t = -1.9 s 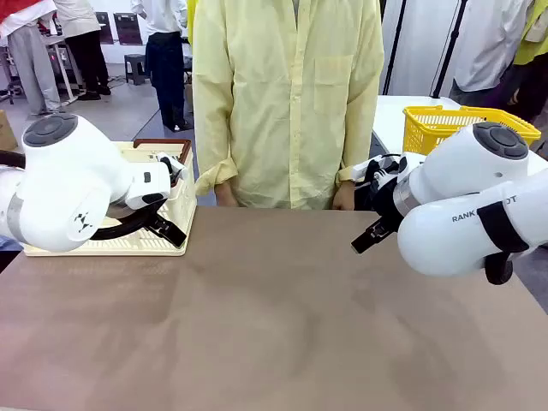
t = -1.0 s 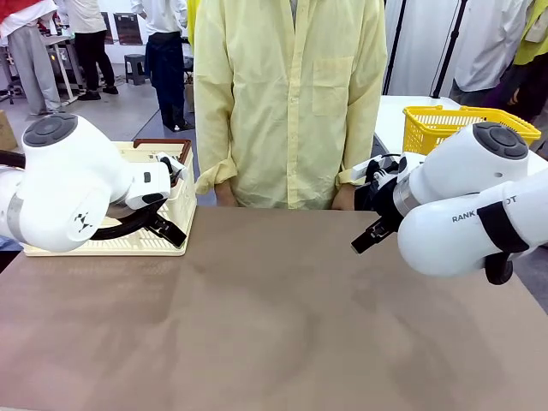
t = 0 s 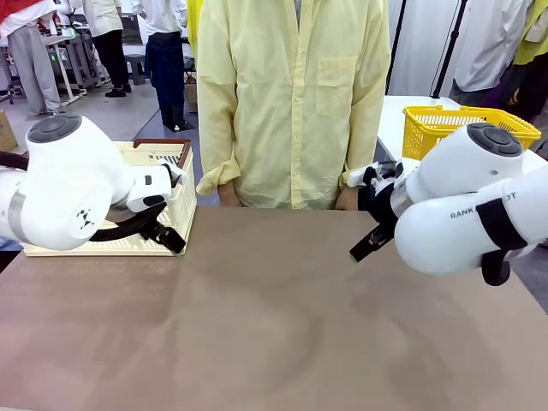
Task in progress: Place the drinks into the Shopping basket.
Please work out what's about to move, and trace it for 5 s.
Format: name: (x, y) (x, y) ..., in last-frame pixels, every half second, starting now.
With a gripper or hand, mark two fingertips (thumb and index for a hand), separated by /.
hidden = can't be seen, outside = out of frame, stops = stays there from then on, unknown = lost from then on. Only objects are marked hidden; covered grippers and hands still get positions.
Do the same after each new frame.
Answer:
blue and white drink can: hidden hidden hidden hidden hidden hidden hidden (298, 158) (241, 202) (171, 257) (114, 301)
hand on the left: (242, 218)/(235, 229) (243, 218)/(236, 229) (244, 218)/(237, 230) (246, 219)/(240, 231) (249, 220)/(242, 231) (259, 212)/(253, 224) (279, 192)/(274, 203) (299, 173)/(296, 182) (250, 215)/(239, 221) (183, 272)/(161, 275) (147, 311)/(115, 312)
hand on the right: (335, 215)/(342, 226) (336, 213)/(344, 224) (347, 207)/(355, 217) (392, 181)/(402, 188) (438, 154)/(450, 159) (439, 142)/(451, 146) (374, 149)/(384, 155) (308, 156)/(317, 165) (311, 172)/(320, 180) (331, 191)/(339, 197) (349, 207)/(356, 212)
robot's left gripper: (179, 254)/(151, 237) (187, 247)/(163, 254) (16, 130)/(29, 171) outside outside stops
robot's right gripper: (380, 240)/(353, 257) (395, 267)/(367, 257) (529, 231)/(537, 185) outside outside outside stops

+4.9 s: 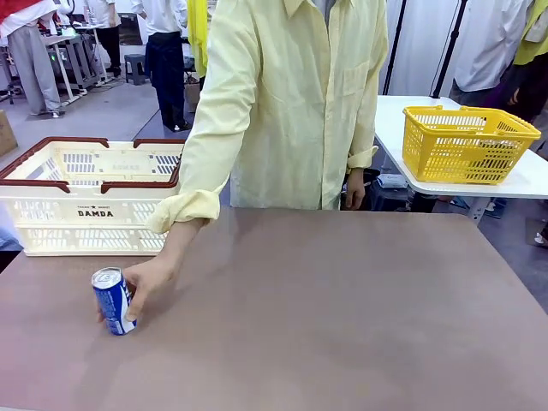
hand on the left: (130, 319)/(99, 319) (212, 279)/(179, 288) (240, 232)/(221, 243) (236, 213)/(227, 225) (235, 214)/(227, 226) (231, 215)/(223, 227) (244, 217)/(236, 230) (253, 218)/(246, 230) (261, 218)/(253, 230) (276, 206)/(272, 220) (297, 186)/(298, 203)
hand on the right: (348, 205)/(355, 210) (357, 212)/(364, 220) (358, 217)/(366, 227) (341, 217)/(349, 227) (332, 215)/(339, 226) (334, 211)/(341, 222) (349, 196)/(351, 204) (398, 173)/(404, 180) (455, 150)/(468, 155) (449, 141)/(461, 151) (401, 141)/(407, 161)
robot's left gripper: outside outside outside outside (49, 226)/(3, 239) (57, 232)/(10, 241) (92, 235)/(42, 243) (119, 253)/(70, 260) (128, 282)/(79, 286) (132, 296)/(84, 300) (131, 297)/(93, 300)

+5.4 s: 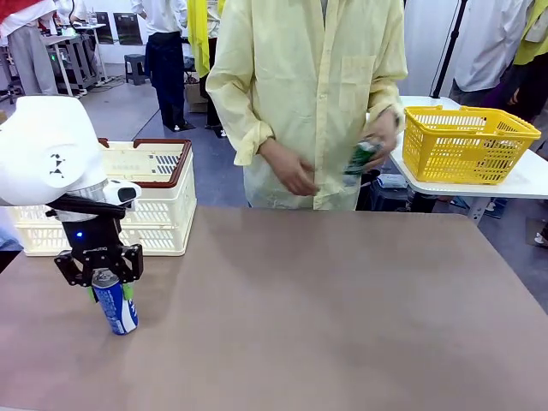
blue and white drink can: (116, 301) (78, 239) (40, 177) (10, 128) (16, 130) (45, 145) (68, 172) (80, 194) (90, 211) stops
green soda can: (360, 162) (344, 169) (329, 176) (317, 182) (322, 187) (358, 219) (425, 278) (425, 284) stops
hand on the left: (314, 170)/(319, 190) (314, 171)/(318, 192) (314, 173)/(317, 193) (314, 174)/(316, 195) (320, 178)/(320, 199) (356, 208)/(349, 230) (417, 258)/(412, 288) (421, 262)/(410, 293) (423, 264)/(409, 297) (419, 262)/(405, 294) (416, 259)/(403, 291)
hand on the right: (362, 141)/(364, 169) (359, 166)/(363, 187) (356, 191)/(363, 206) (354, 210)/(363, 221) (356, 210)/(365, 220) (361, 207)/(368, 217) (366, 198)/(371, 208) (364, 196)/(369, 206) (362, 193)/(367, 205) stops
robot's left gripper: (127, 298)/(98, 300) (72, 263)/(39, 263) outside (12, 118)/outside (9, 118)/outside (52, 137)/(30, 138) (75, 167)/(55, 169) (92, 196)/(73, 198) (96, 205)/(78, 207) (100, 192)/(70, 194) (73, 144)/(38, 148)

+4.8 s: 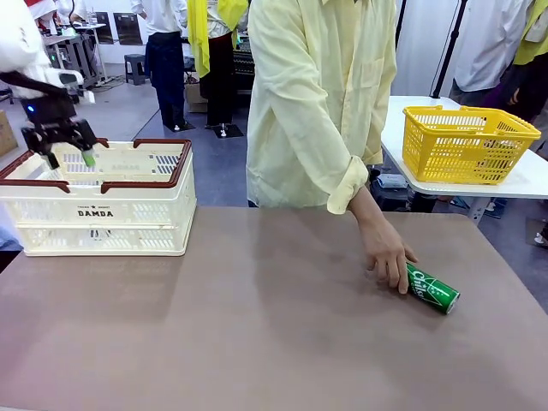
dark blue drink can: hidden hidden hidden hidden hidden hidden hidden hidden hidden (494, 99) (359, 146)
hand on the left: (417, 261)/(403, 292) (414, 257)/(402, 289) (412, 253)/(400, 285) (409, 248)/(398, 282) (296, 226)/(287, 246) (229, 214)/(221, 226) (241, 216)/(233, 229) (254, 219)/(247, 231) (281, 216)/(273, 229) (287, 204)/(283, 218) (312, 172)/(312, 187)
hand on the right: (358, 193)/(364, 205) (357, 195)/(362, 206) (356, 197)/(361, 208) (355, 199)/(360, 210) (337, 206)/(344, 216) (329, 209)/(337, 219) (353, 193)/(363, 199) (423, 136)/(435, 142) (483, 137)/(500, 140) (492, 92)/(507, 77) (365, 123)/(372, 144)
robot's left gripper: (90, 167)/(57, 169) (24, 82)/outside outside outside outside outside stops
robot's right gripper: outside outside outside outside outside outside outside (446, 231)/(418, 202) (505, 246)/(463, 244) (502, 243)/(460, 240) (467, 257)/(445, 267)

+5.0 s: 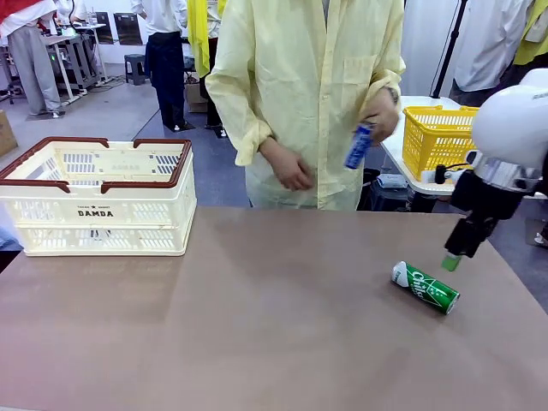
green soda can: (426, 288) (426, 288) (426, 288) (426, 288) (426, 288) (426, 288) (425, 288) (429, 286) (462, 260) (529, 232) (515, 228)
dark blue drink can: (359, 146) (332, 139) (306, 133) (305, 132) (306, 132) (306, 133) (307, 134) (307, 133) (307, 133) (306, 134) (297, 150)
hand on the left: (312, 172)/(312, 187) (307, 152)/(313, 168) (302, 131)/(313, 149) (302, 130)/(313, 148) (302, 130)/(314, 149) (303, 131)/(315, 150) (304, 132)/(316, 150) (304, 132)/(316, 151) (303, 131)/(315, 150) (302, 132)/(314, 151) (302, 152)/(304, 168)
hand on the right: (365, 123)/(372, 144) (340, 136)/(345, 154) (316, 149)/(318, 164) (334, 187)/(339, 198) (345, 210)/(353, 219) stops
robot's right gripper: (467, 257)/(445, 267) outside (496, 249)/(467, 246) (443, 259)/(409, 260) (441, 272)/(406, 273) (436, 286)/(406, 293) (432, 291)/(406, 302) (426, 297)/(410, 303) (448, 283)/(433, 286) (544, 242)/(520, 236) (527, 247)/(503, 241)

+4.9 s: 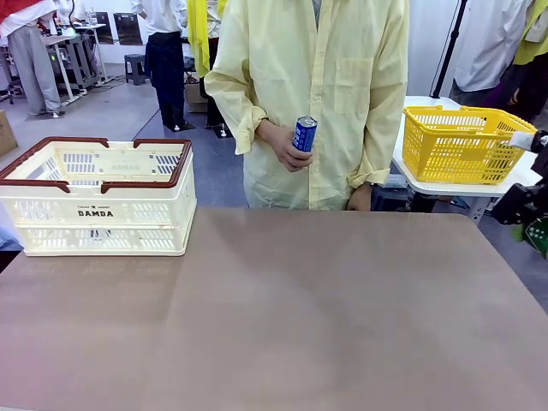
green soda can: (539, 233) (416, 208) (456, 208) (544, 225) (516, 223) (455, 216) (371, 222) (288, 228) (280, 258) (278, 277) (280, 283)
dark blue drink can: (303, 139) (272, 197) (246, 258) (229, 310) (225, 323) stops
hand on the left: (306, 140)/(312, 156) (286, 202)/(275, 216) (267, 265)/(246, 279) (253, 318)/(228, 334) (263, 283)/(242, 299) (269, 231)/(254, 245) (253, 223)/(242, 236) (237, 215)/(230, 227) (234, 215)/(226, 227) (236, 215)/(229, 227) (246, 216)/(238, 228)
hand on the right: (347, 212)/(355, 221) (347, 211)/(355, 220) (347, 209)/(354, 215) (344, 202)/(349, 206) (340, 203)/(345, 209) (336, 209)/(344, 215) (331, 211)/(338, 219) (325, 212)/(333, 223) (331, 211)/(338, 220) (336, 211)/(343, 221) (352, 212)/(359, 222)
robot's right gripper: (532, 253)/(509, 247) (422, 216)/(399, 207) (418, 206)/(396, 195) outside/(535, 238) (526, 258)/(500, 243) (438, 229)/(413, 219) (311, 236)/(289, 230) (295, 241)/(274, 238) (285, 265)/(267, 262) (283, 288)/(266, 285) (284, 288)/(267, 285)

